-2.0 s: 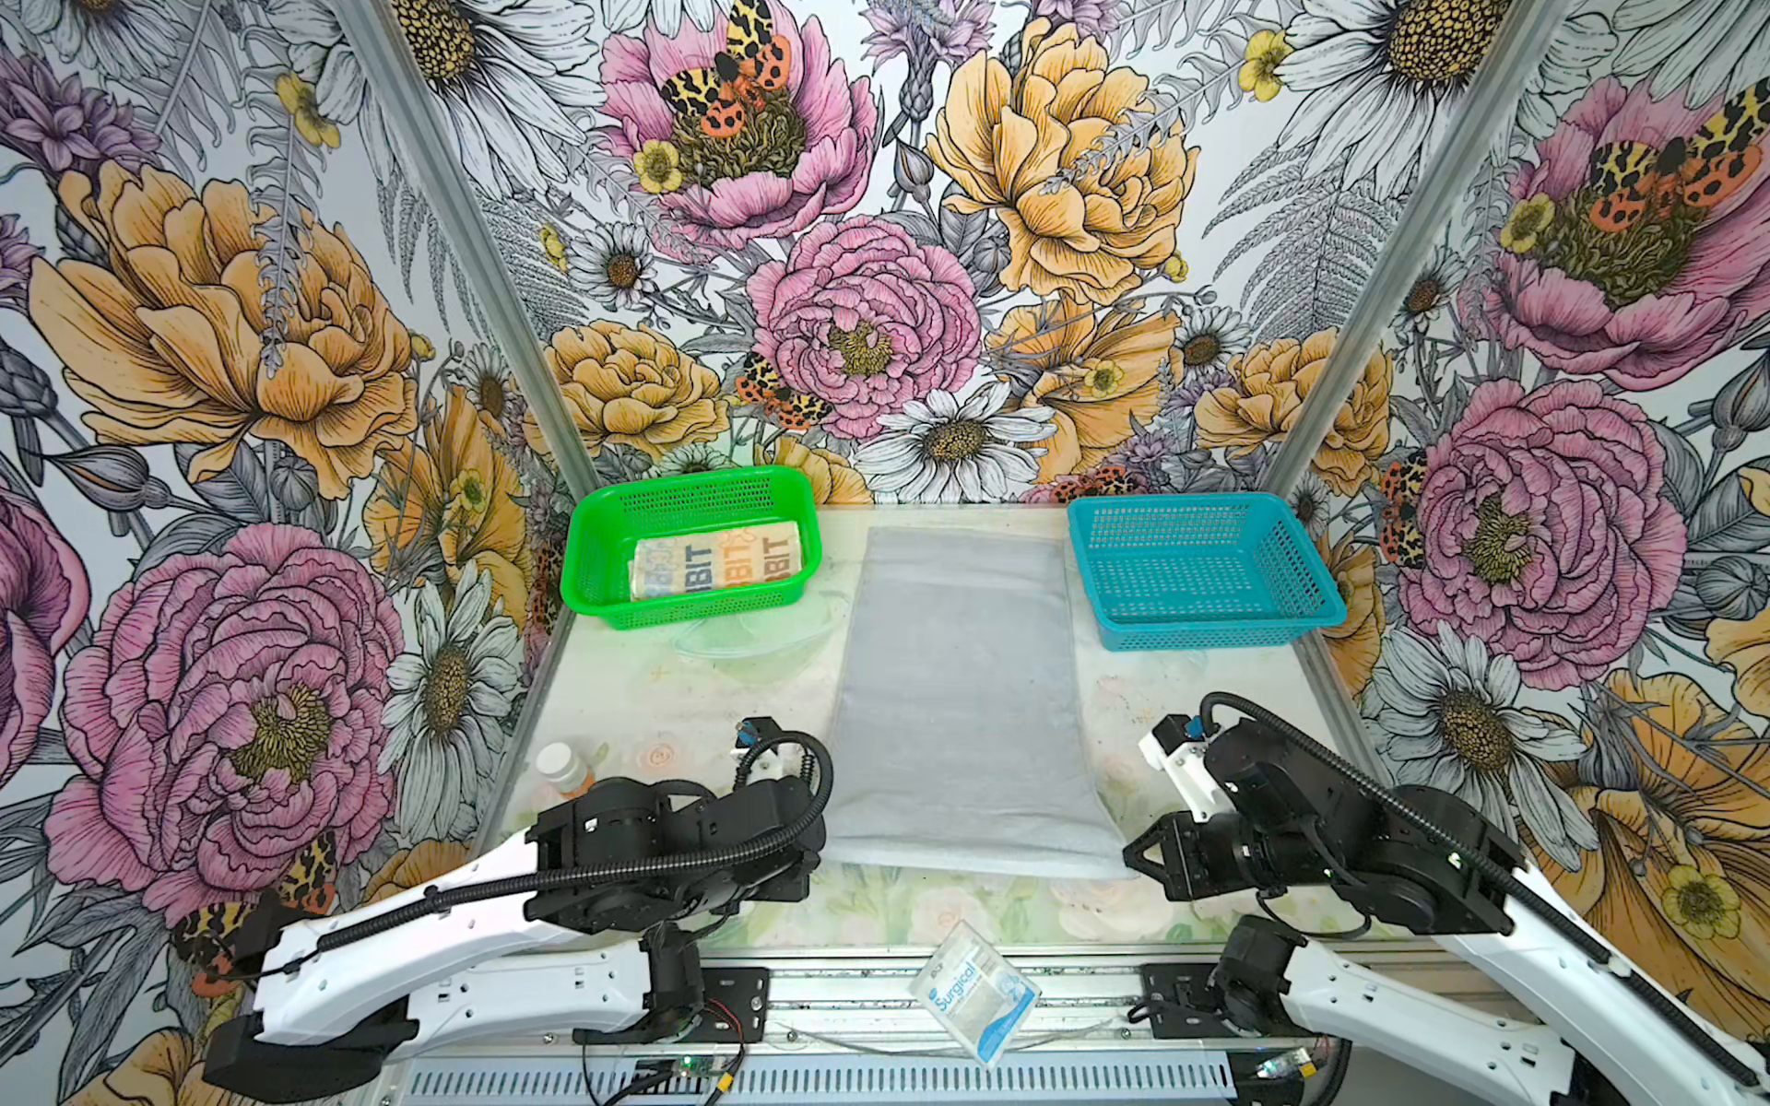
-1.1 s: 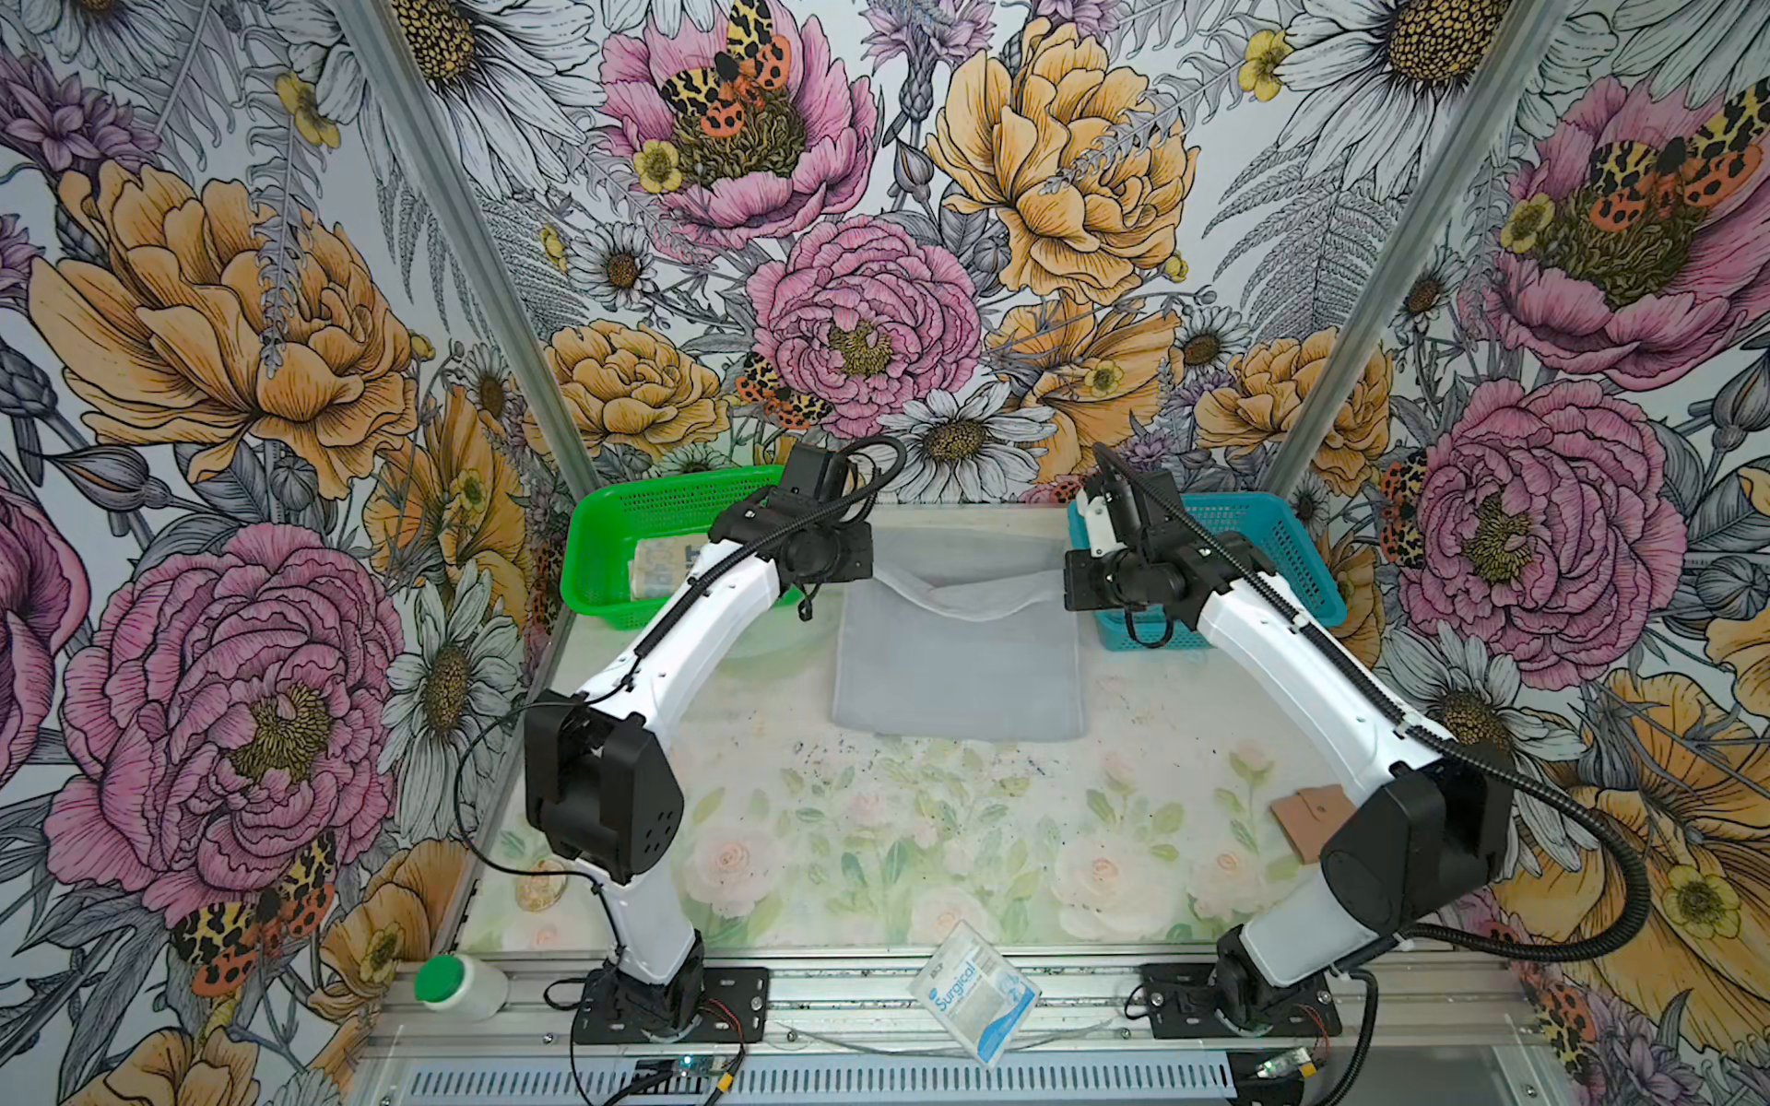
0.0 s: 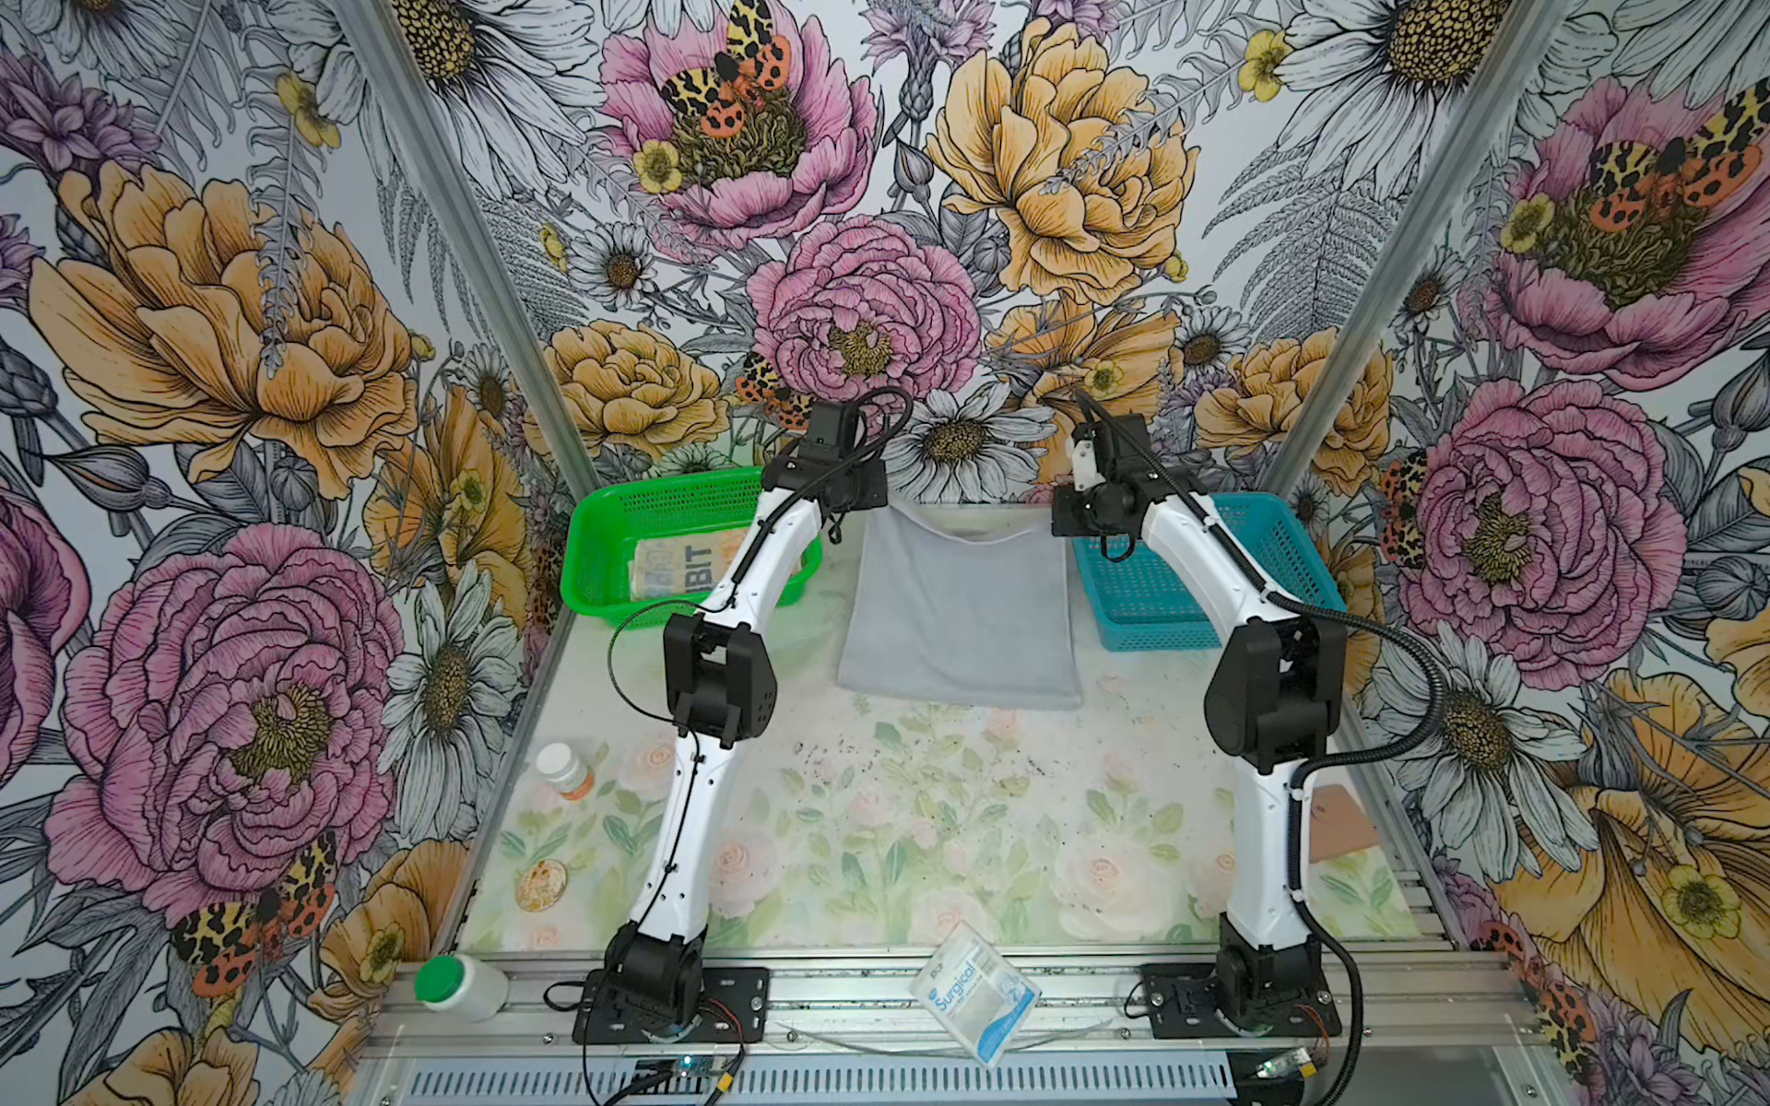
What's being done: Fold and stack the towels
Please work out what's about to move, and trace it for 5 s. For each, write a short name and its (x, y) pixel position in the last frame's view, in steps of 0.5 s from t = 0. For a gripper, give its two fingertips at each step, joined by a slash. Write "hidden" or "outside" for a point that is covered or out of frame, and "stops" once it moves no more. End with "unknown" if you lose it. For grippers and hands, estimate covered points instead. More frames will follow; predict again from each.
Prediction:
grey towel: (960, 614) (960, 622) (960, 625) (947, 637) (926, 658) (910, 700) stops
left gripper: (888, 498)/(882, 503) (890, 517)/(878, 533) (897, 587)/(888, 601) (901, 669)/(895, 680) (899, 738)/(893, 749) (885, 796)/(880, 807) (841, 691)/(827, 713) (813, 668)/(801, 686) (804, 653)/(793, 668) stops
right gripper: (1054, 517)/(1057, 525) (1046, 513)/(1053, 529) (1006, 586)/(1011, 599) (991, 667)/(994, 675) (1007, 719)/(1009, 727) (1012, 791)/(1018, 799) (985, 677)/(1007, 697) (985, 640)/(1001, 657) (981, 628)/(995, 645) stops

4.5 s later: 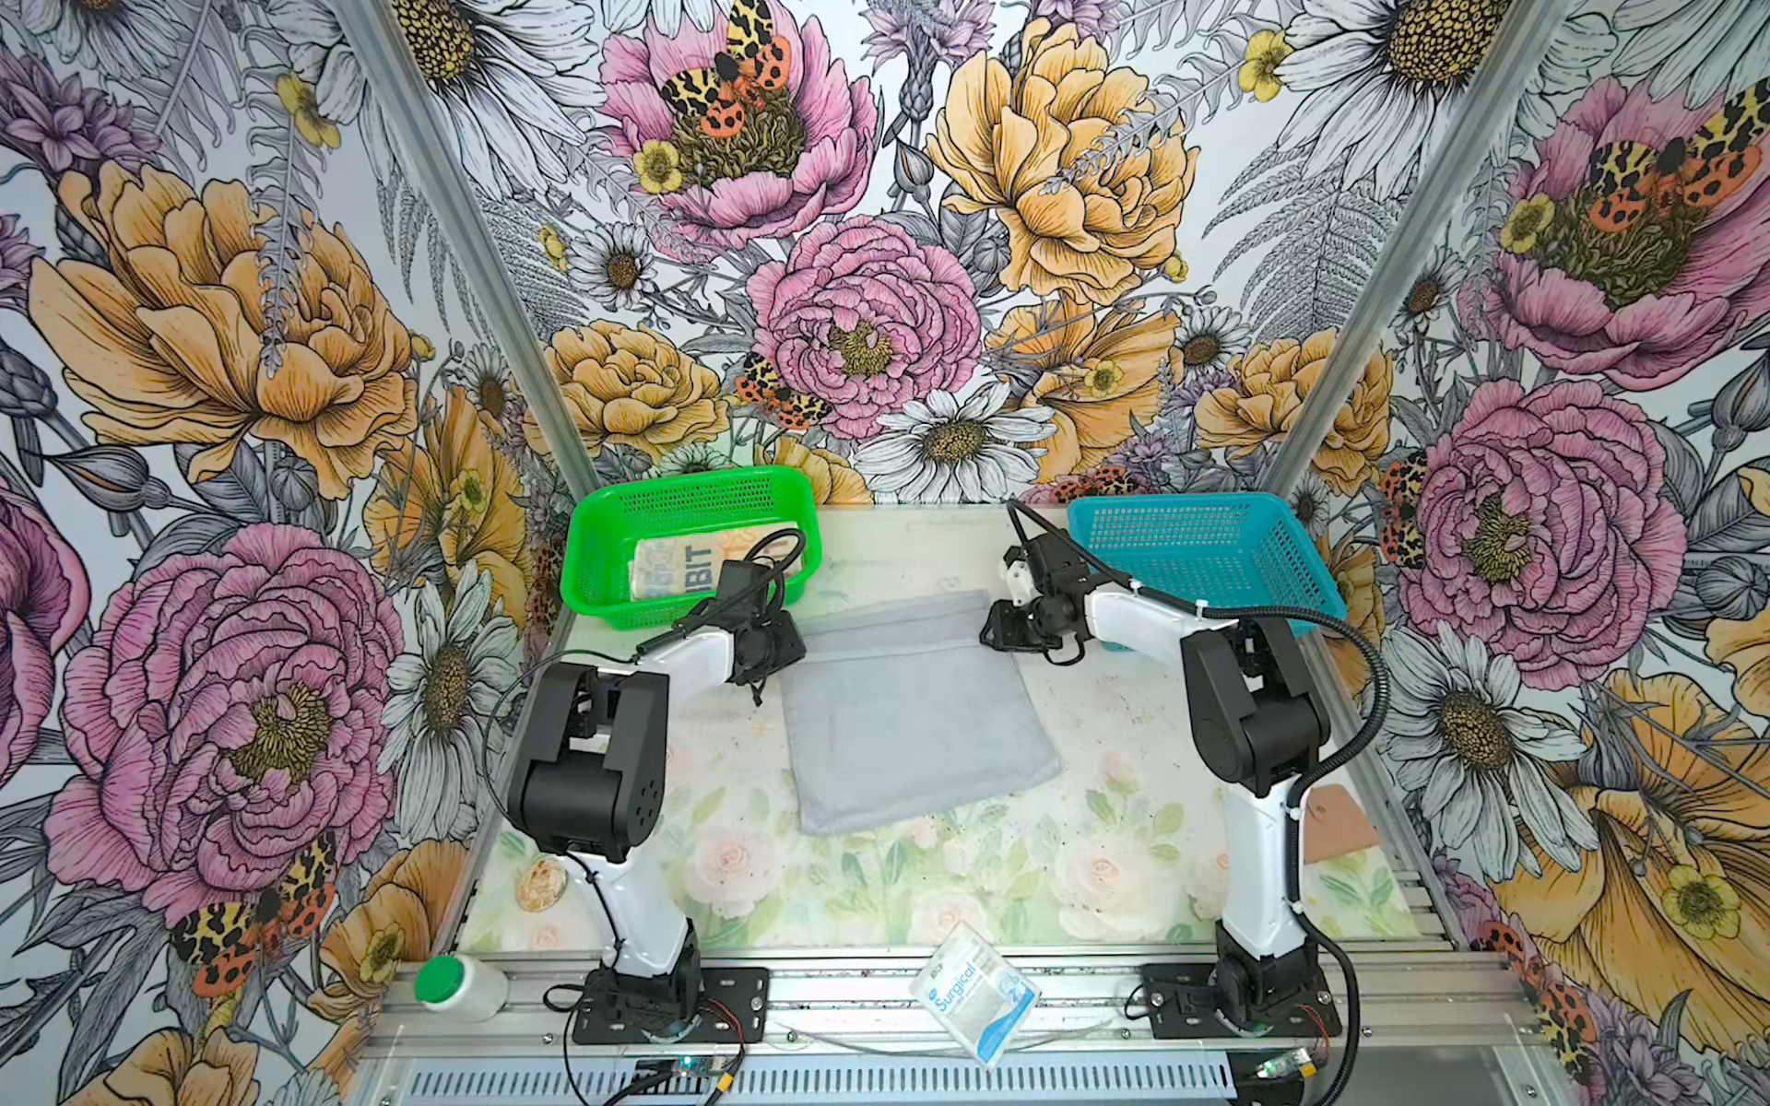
left gripper: (805, 650)/(794, 664) (805, 653)/(796, 664) (805, 653)/(799, 658) (813, 646)/(808, 655) (840, 684)/(837, 692) (848, 729)/(845, 737) (820, 699)/(817, 707) (810, 680)/(807, 688) (810, 656)/(807, 664) stops
right gripper: (979, 633)/(990, 647) (982, 630)/(987, 641) (982, 633)/(987, 639) (1009, 623)/(1012, 632) (1055, 646)/(1056, 654) (1074, 670)/(1075, 679) (1054, 661)/(1057, 669) (1043, 647)/(1045, 655) (1029, 613)/(1032, 622) (1015, 588)/(1017, 597) (998, 600)/(1001, 608)

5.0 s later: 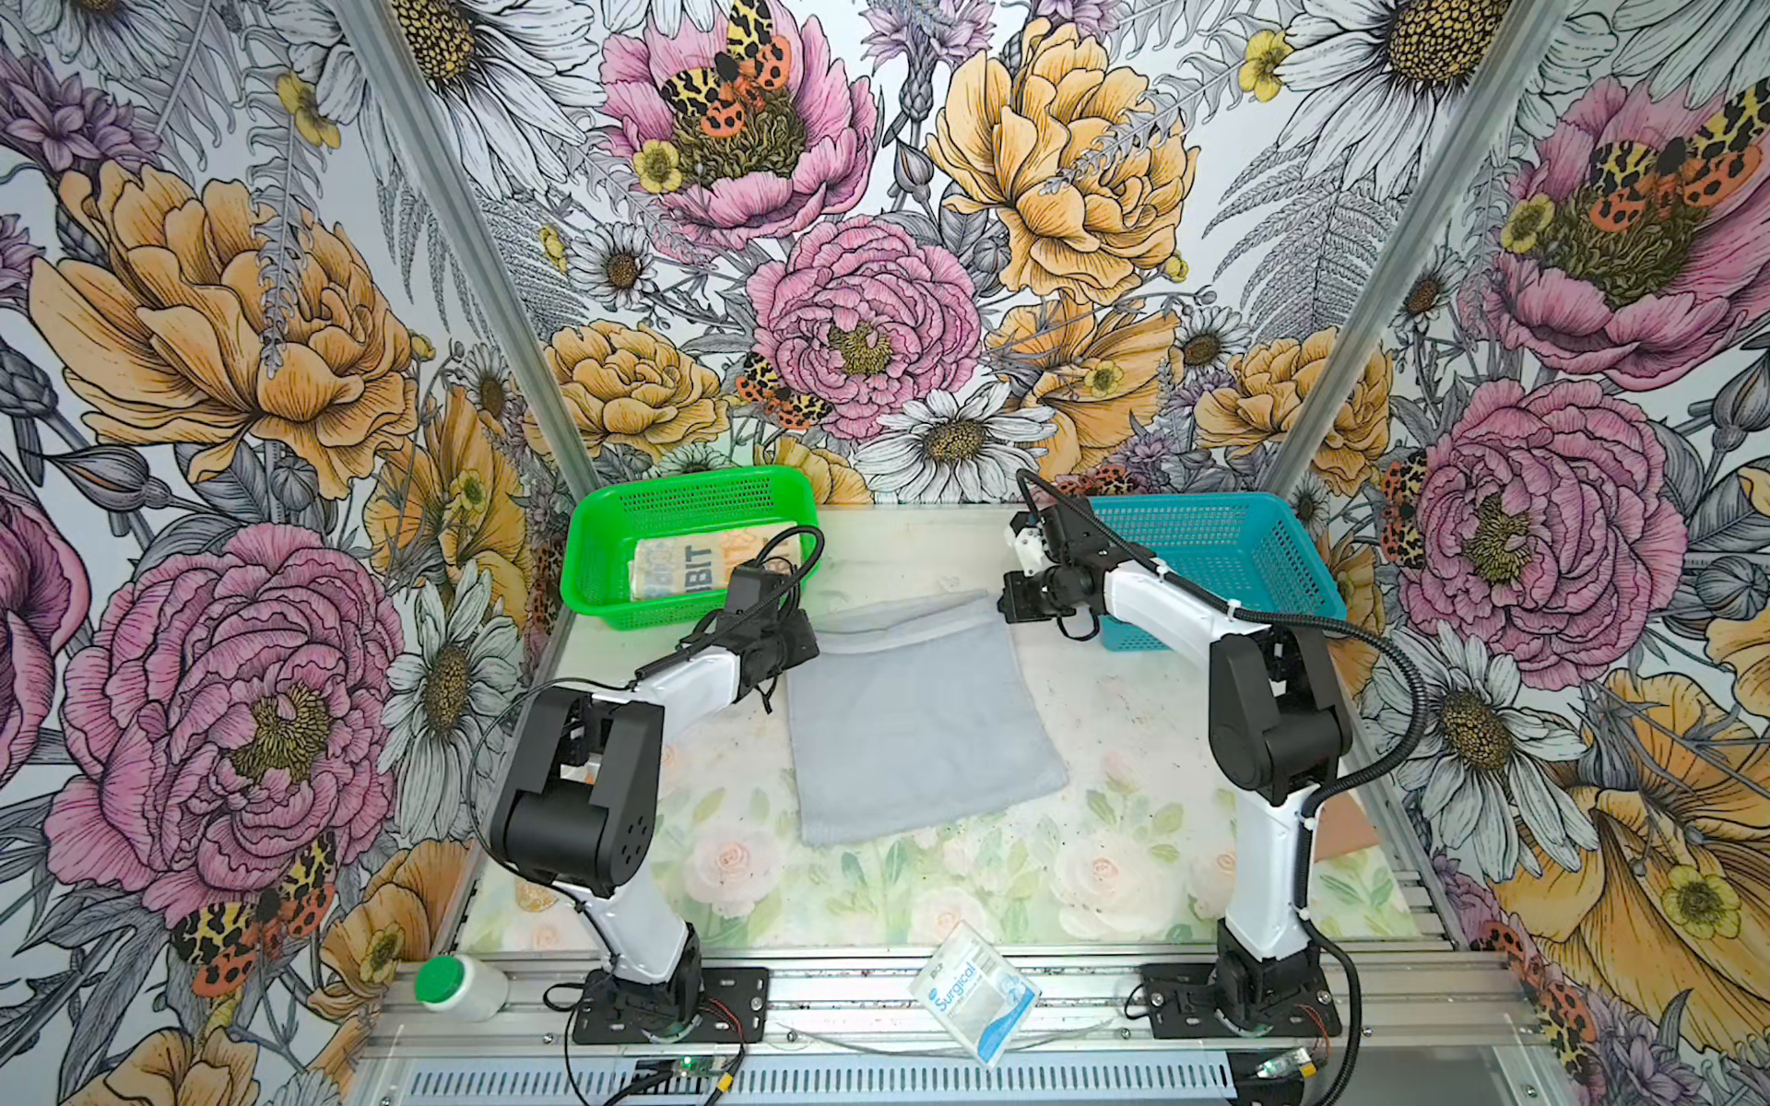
left gripper: (816, 647)/(810, 655) (818, 635)/(808, 647) (834, 601)/(826, 626) (842, 629)/(834, 660) (841, 709)/(828, 736) (839, 789)/(821, 813) (831, 824)/(814, 845) (824, 825)/(812, 843) (824, 822)/(815, 834) (824, 821)/(819, 829) (833, 840)/(828, 848)
right gripper: (998, 600)/(1001, 608) (985, 590)/(991, 602) (974, 594)/(994, 613) (977, 632)/(1003, 653) (987, 684)/(1010, 703) (997, 737)/(1018, 754) (1011, 760)/(1032, 777) (1027, 765)/(1046, 781) (1045, 770)/(1055, 785) (1054, 777)/(1057, 785) (1068, 786)/(1070, 794)

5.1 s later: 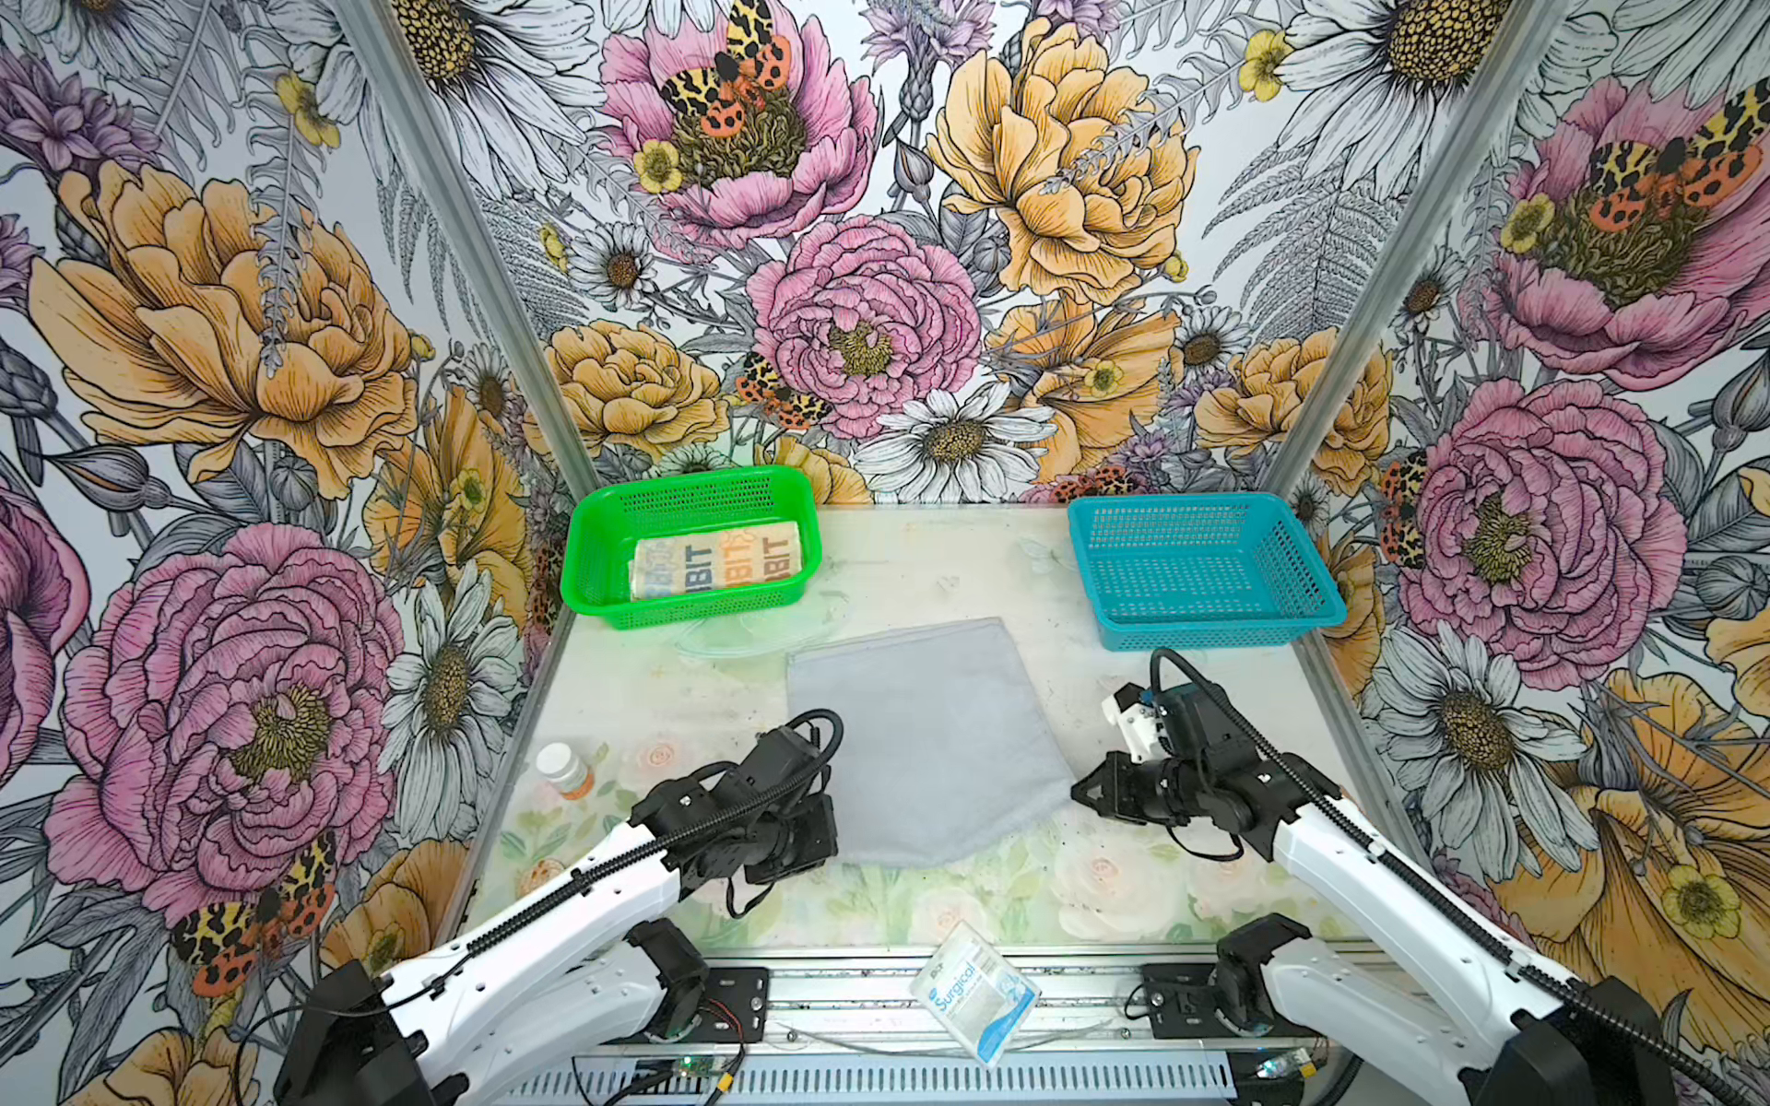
grey towel: (924, 744) (921, 702) (917, 691) (915, 686) (917, 688) (921, 695) (922, 697) (915, 693) stops
left gripper: (835, 843)/(830, 852) (816, 749)/(810, 758) (815, 687)/(809, 696) (816, 675)/(811, 683) (821, 700)/(816, 708) (821, 743)/(816, 751) (818, 743)/(812, 752) (809, 700)/(803, 708) (801, 672)/(792, 684) (801, 648)/(787, 665) (806, 659)/(793, 675)
right gripper: (1070, 788)/(1073, 796) (1043, 677)/(1045, 686) (1021, 623)/(1023, 631) (1016, 613)/(1018, 622) (1024, 627)/(1027, 635) (1034, 653)/(1037, 662) (1029, 654)/(1032, 662) (1010, 627)/(1014, 635) (1003, 619)/(1010, 628) stops

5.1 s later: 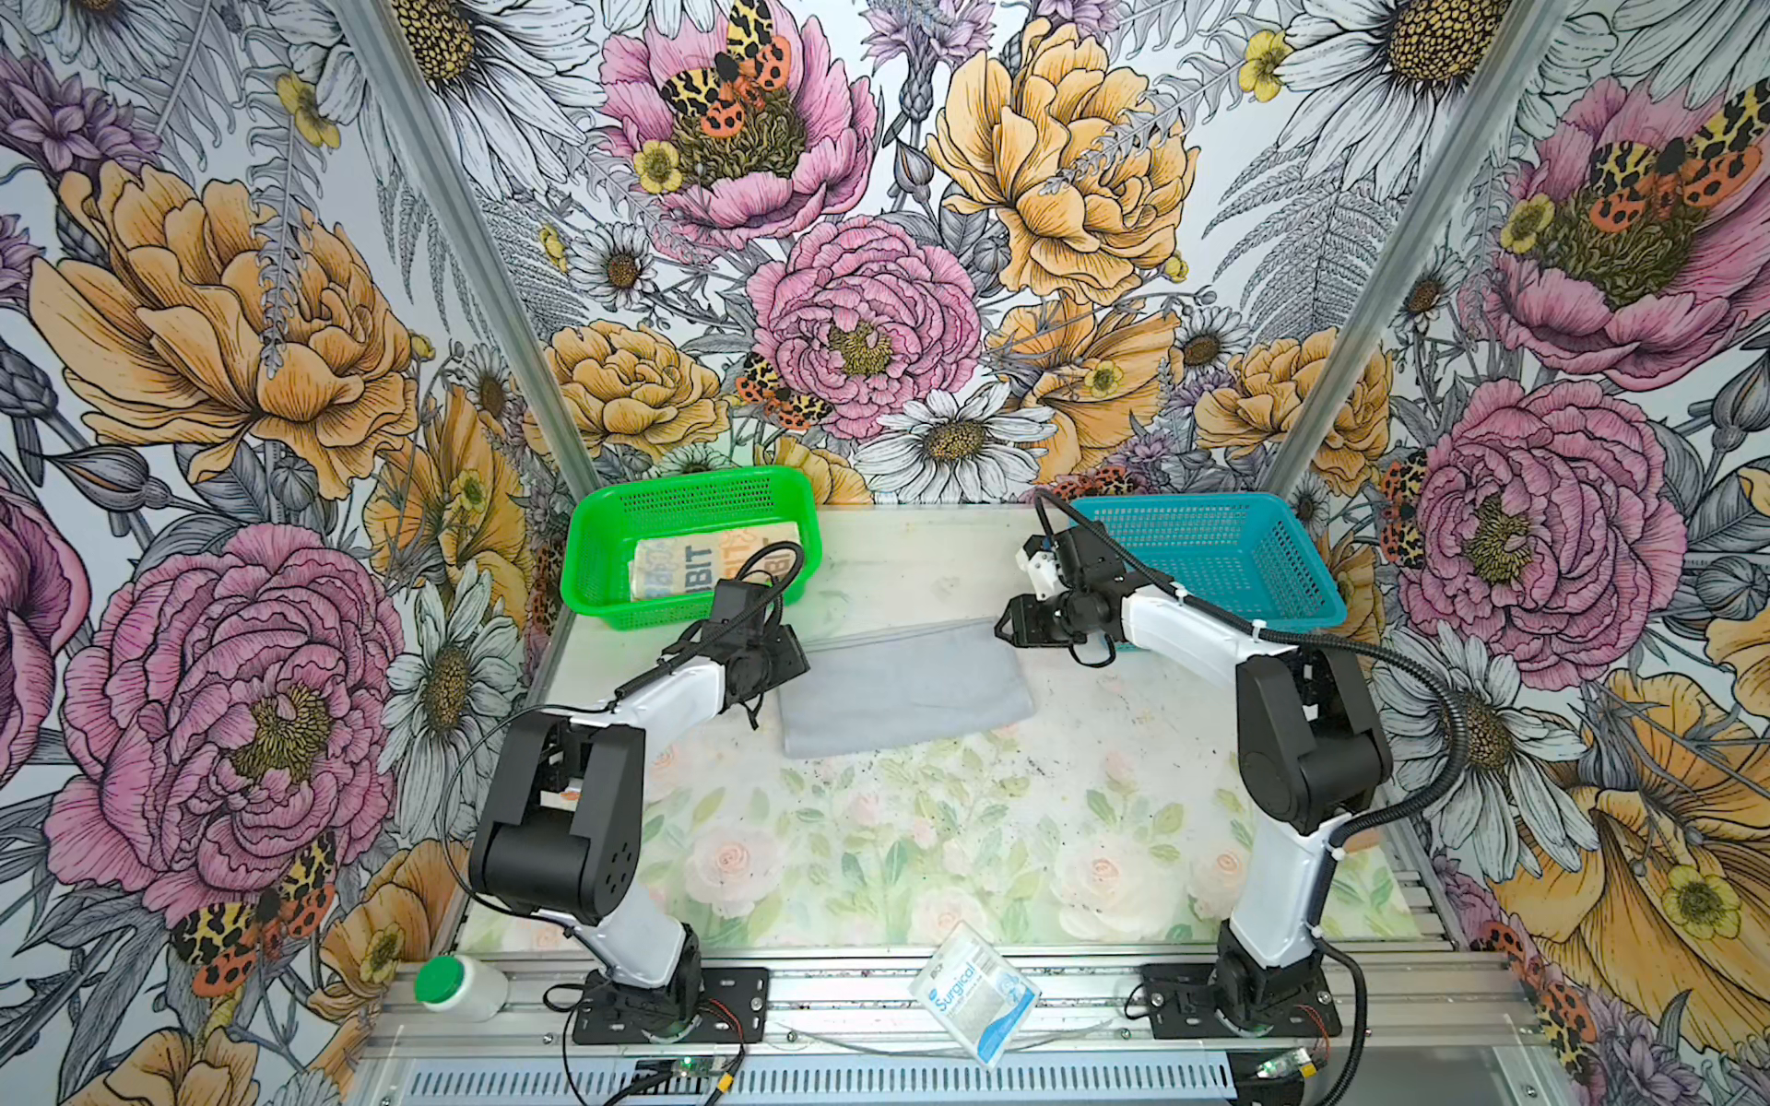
grey towel: (904, 688) (904, 688) (904, 688) (903, 688) (901, 686) (899, 683) (899, 683) (899, 683) (899, 683) (906, 677) (916, 642)
left gripper: (807, 661)/(794, 677) (807, 657)/(796, 671) (807, 650)/(799, 661) (806, 641)/(800, 650) (803, 634)/(796, 644) (800, 626)/(792, 637) (805, 633)/(806, 661) (812, 641)/(823, 685) (818, 645)/(829, 683) (825, 652)/(831, 671) (862, 588)/(858, 595)
right gripper: (993, 628)/(1009, 644) (989, 624)/(1006, 638) (991, 621)/(1001, 632) (996, 618)/(999, 627) (996, 613)/(1001, 625) (996, 609)/(1004, 623) (972, 639)/(990, 653) (950, 670)/(977, 685) (954, 675)/(982, 692) (957, 678)/(985, 697) (968, 682)/(997, 710)

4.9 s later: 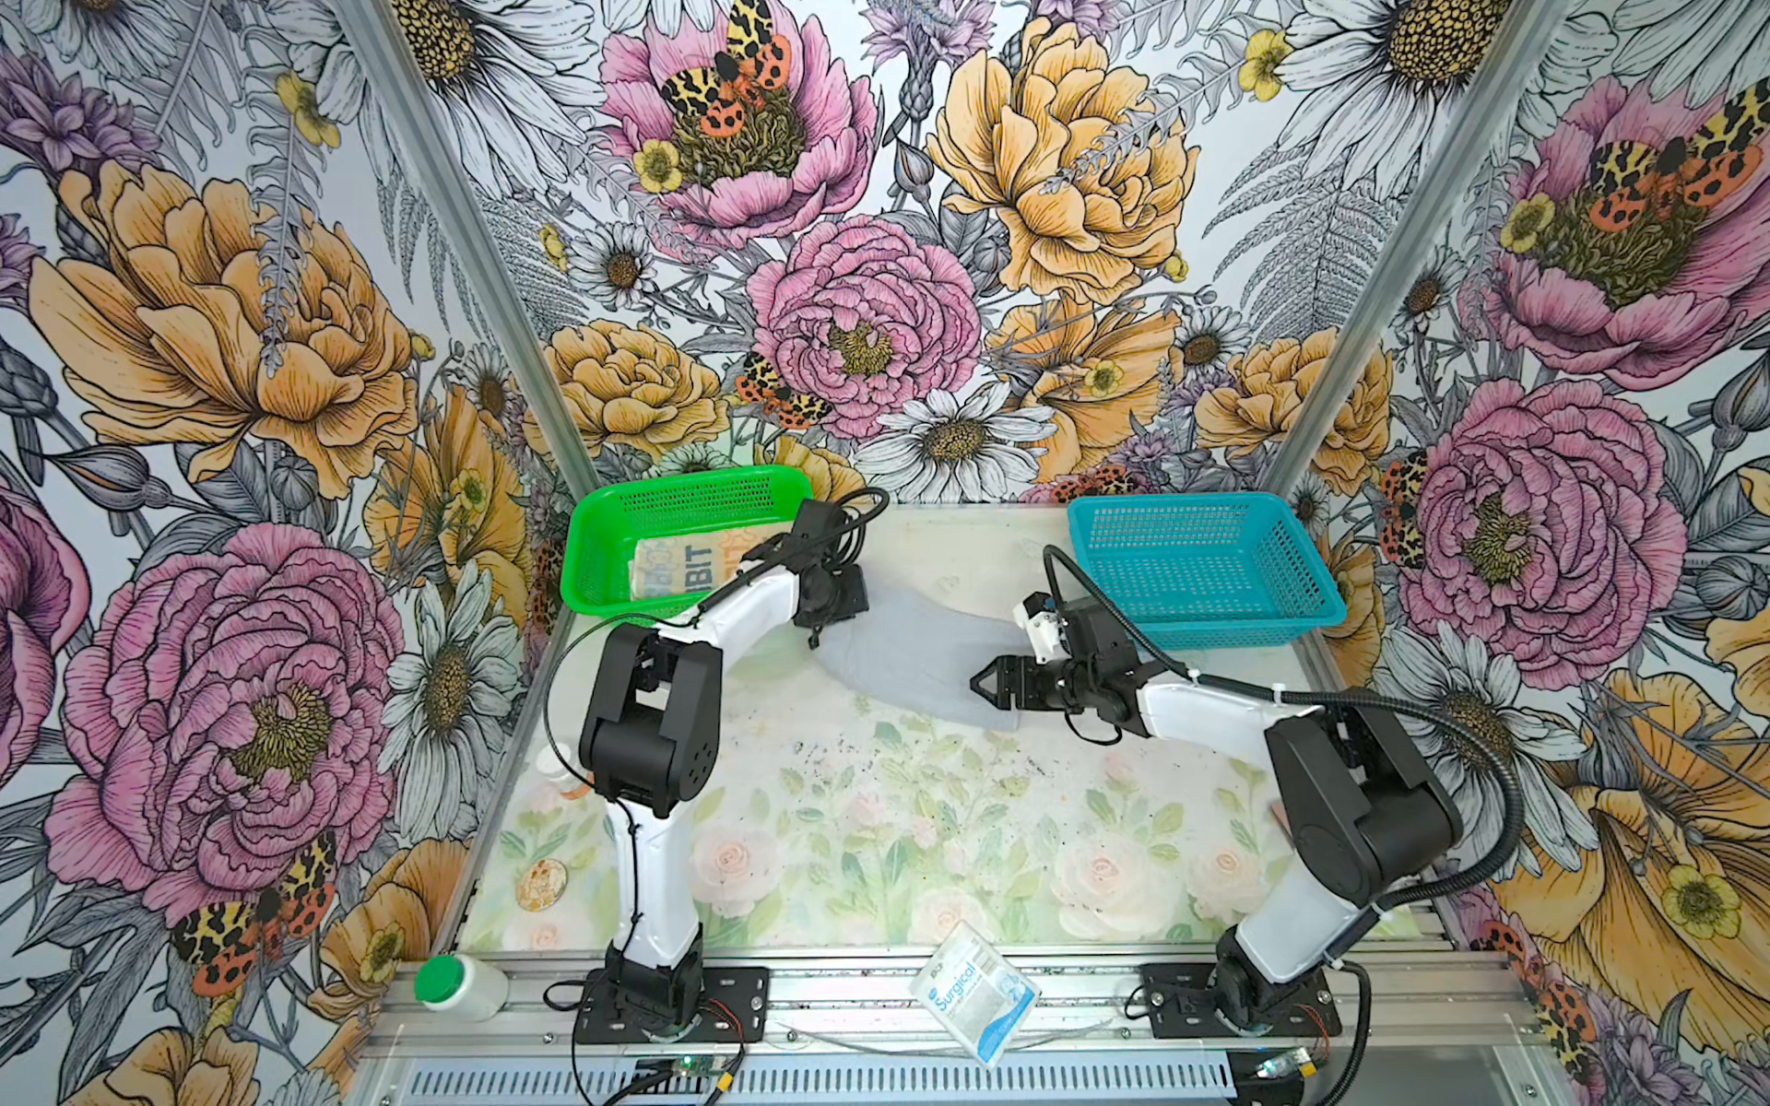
grey towel: (924, 653) (878, 588) (819, 558) (758, 531) (729, 540) (707, 553) stops
left gripper: (863, 600)/(860, 608) (851, 524)/(842, 530) (776, 506)/(767, 512) (701, 491)/(692, 497) (675, 517)/(667, 523) (687, 519)/(676, 528) (741, 510)/(738, 539) (763, 586)/(785, 620) (655, 687)/(748, 682) (631, 673)/(734, 653) (631, 666)/(727, 636)
right gripper: (971, 680)/(998, 708) (943, 693)/(986, 726) (935, 691)/(978, 726) (927, 689)/(969, 725) (901, 698)/(942, 730) (893, 708)/(932, 736) (907, 707)/(945, 736) (1061, 669)/(1080, 719) (1151, 672)/(1146, 729) (1150, 657)/(1145, 711) (1140, 633)/(1134, 686)

